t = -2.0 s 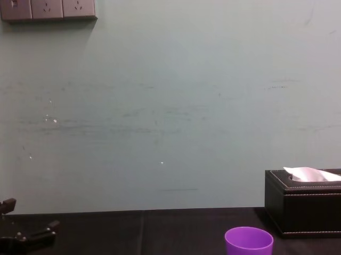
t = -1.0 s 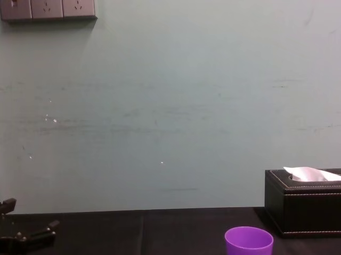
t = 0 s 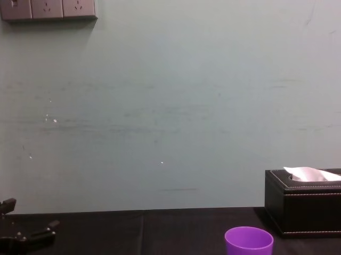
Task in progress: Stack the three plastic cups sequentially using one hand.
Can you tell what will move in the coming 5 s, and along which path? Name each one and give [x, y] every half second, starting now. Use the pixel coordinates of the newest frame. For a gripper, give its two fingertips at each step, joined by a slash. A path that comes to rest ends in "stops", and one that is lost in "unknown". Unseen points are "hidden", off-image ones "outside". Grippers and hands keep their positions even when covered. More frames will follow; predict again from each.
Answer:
yellow-green plastic cup: hidden [330, 254] [329, 215] [296, 195] [277, 197] [268, 200] [262, 203] [257, 205] [253, 207] [249, 215] [249, 219]
right gripper: outside outside [307, 212]/[340, 189] [270, 189]/[307, 170] [251, 190]/[287, 172] [243, 194]/[279, 176] [237, 197]/[272, 179] [232, 200]/[266, 182] [229, 202]/[262, 184] [225, 212]/[258, 193] [225, 216]/[258, 197]

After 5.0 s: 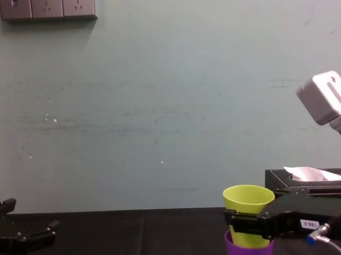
yellow-green plastic cup: [249, 219] [249, 249] stops
right gripper: [225, 216]/[258, 197] [223, 219]/[261, 196] [225, 212]/[264, 189] outside outside outside outside outside outside outside outside

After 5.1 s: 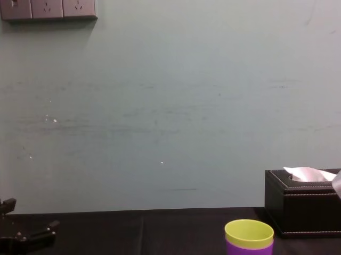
blue plastic cup: hidden hidden [263, 254] [268, 212] [260, 191] [253, 192] [251, 195] [251, 197] [249, 202] [249, 218] [249, 236]
right gripper: outside outside [234, 254]/[273, 249] [240, 212]/[278, 190] [234, 189]/[269, 171] [228, 189]/[262, 172] [226, 191]/[260, 174] [227, 194]/[260, 177] [225, 201]/[258, 183] [223, 206]/[258, 187] [221, 210]/[257, 190]

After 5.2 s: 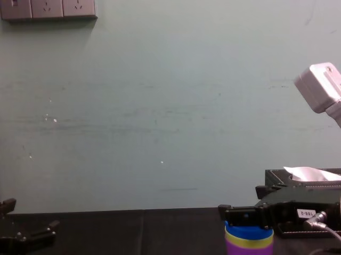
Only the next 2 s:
right gripper: [220, 212]/[257, 192] [219, 212]/[256, 191] [242, 203]/[281, 184] [284, 199]/[318, 181] [322, 208]/[340, 189]

